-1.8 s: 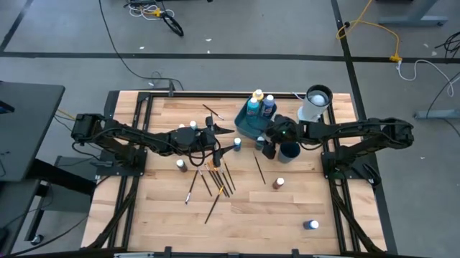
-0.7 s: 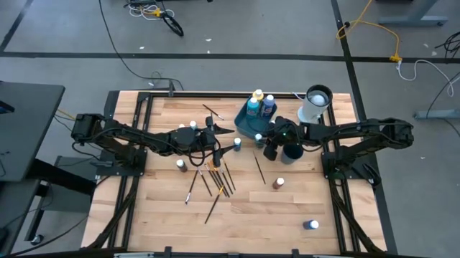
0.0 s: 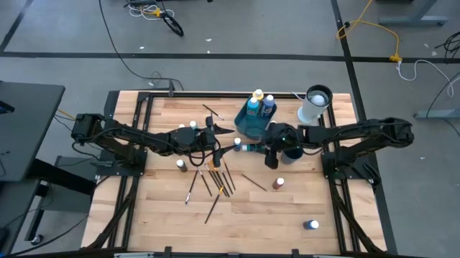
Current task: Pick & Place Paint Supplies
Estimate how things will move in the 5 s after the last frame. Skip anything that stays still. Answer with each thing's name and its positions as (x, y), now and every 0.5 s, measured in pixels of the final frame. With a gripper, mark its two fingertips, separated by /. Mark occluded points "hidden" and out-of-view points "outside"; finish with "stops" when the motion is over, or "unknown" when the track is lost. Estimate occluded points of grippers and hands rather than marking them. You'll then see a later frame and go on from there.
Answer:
brown paint bottle: (278, 183) (278, 183) hidden hidden (276, 185) (257, 156) (261, 134) (265, 115) (262, 112) hidden hidden
thin black paintbrush: (254, 182) (249, 190) stops
robot's right gripper: (256, 152)/(257, 146) (258, 170)/(257, 160) (275, 189)/(272, 179) (280, 188)/(277, 179) (275, 185)/(273, 180) (260, 157)/(259, 150) (265, 122)/(266, 116) (265, 115)/(266, 110) (262, 114)/(263, 109) stops

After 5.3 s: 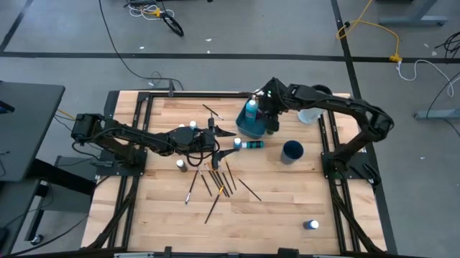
dark green paint bottle: (272, 128) hidden hidden hidden (264, 116) hidden hidden hidden hidden (263, 117) (263, 117)
robot's right gripper: (263, 118)/(264, 111) (273, 127)/(274, 117) (273, 125)/(275, 119) (274, 117)/(275, 112) (267, 111)/(268, 106) (265, 114)/(266, 109) (265, 115)/(267, 107) (259, 124)/(260, 116) (236, 144)/(235, 135) stops

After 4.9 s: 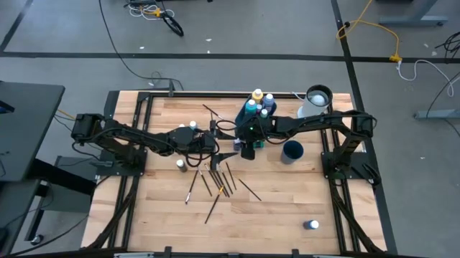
indigo paint bottle: (237, 144) (234, 140) (244, 118) (241, 121) (242, 118) stops
robot's right gripper: (236, 145)/(236, 137) (233, 138)/(234, 133) (243, 117)/(246, 112) (240, 119)/(242, 115) (240, 117)/(243, 111) (237, 121)/(240, 113) (240, 154)/(240, 145) (243, 154)/(244, 143) (246, 151)/(245, 140) (246, 147)/(246, 142) (243, 152)/(243, 147)

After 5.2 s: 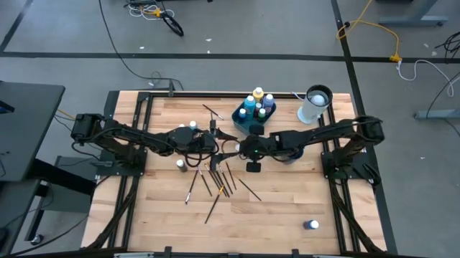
emerald green paint bottle: (246, 148) (218, 150) (211, 149) stops
blue paint bottle: (310, 224) (310, 224) (310, 224) (310, 224) (310, 224) hidden hidden hidden (293, 220) (271, 181) (264, 148)
thin black paintbrush: (213, 128) (213, 128) (210, 125) (205, 125) (203, 126) (206, 126) stops
robot's left gripper: (238, 139)/(238, 153) (238, 142)/(237, 156) (237, 144)/(237, 158) (231, 145)/(232, 158) (229, 147)/(231, 159) (232, 144)/(234, 156) stops
robot's right gripper: (242, 151)/(242, 147) (245, 149)/(245, 147) (247, 182)/(247, 172) (256, 196)/(254, 185) (295, 225)/(290, 215) (316, 233)/(310, 221) (313, 232)/(307, 220) (316, 230)/(311, 221) (301, 225)/(297, 220) (277, 186)/(275, 180) (270, 151)/(268, 145)

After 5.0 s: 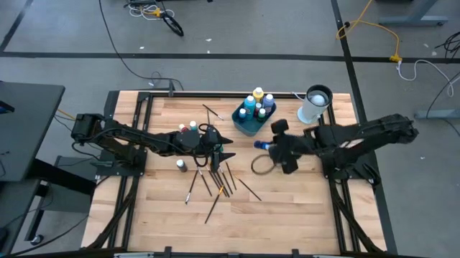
blue paint bottle: (264, 145) (252, 127) stops
robot's left gripper: (233, 142)/(236, 154) (234, 142)/(235, 155) (234, 142)/(235, 155) (234, 142)/(235, 155) (234, 142)/(235, 155) (234, 144)/(235, 156) (225, 137)/(229, 149) (201, 111)/(210, 117) (194, 118)/(204, 124) (195, 122)/(201, 125) (222, 116)/(226, 119)
robot's right gripper: (269, 149)/(268, 144) (265, 127)/(264, 121) (265, 124)/(263, 119) (260, 118)/(257, 109) (260, 114)/(258, 106) (255, 139)/(255, 132) (242, 160)/(241, 154) (244, 151)/(245, 140) stops

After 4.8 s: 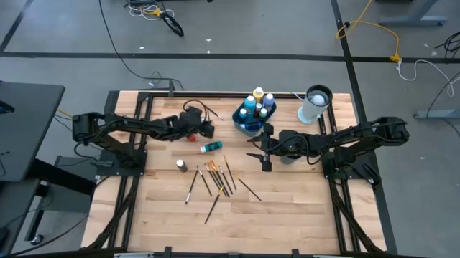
emerald green paint bottle: (211, 147) (211, 148) (211, 147) (211, 147) (211, 147) (211, 147) (211, 147) (211, 147) (222, 146) (235, 144) (240, 144)
teal paint bottle: hidden (231, 113) (238, 117) stops
robot's left gripper: (207, 119)/(212, 122) (234, 107)/(239, 111) (238, 112)/(243, 115) (239, 114)/(243, 118) (240, 110)/(246, 118) (222, 124)/(227, 134) (213, 140)/(217, 149) (204, 145)/(208, 154) (205, 147)/(207, 153) (223, 139)/(224, 145) (231, 141)/(231, 147)
robot's right gripper: (246, 153)/(247, 141) (261, 141)/(264, 129) (266, 137)/(269, 125) (266, 137)/(269, 125) (265, 141)/(267, 129) (263, 143)/(265, 131) (260, 146)/(262, 134) (260, 147)/(262, 135) (260, 147)/(262, 135) (255, 145)/(257, 133) (244, 153)/(244, 140)

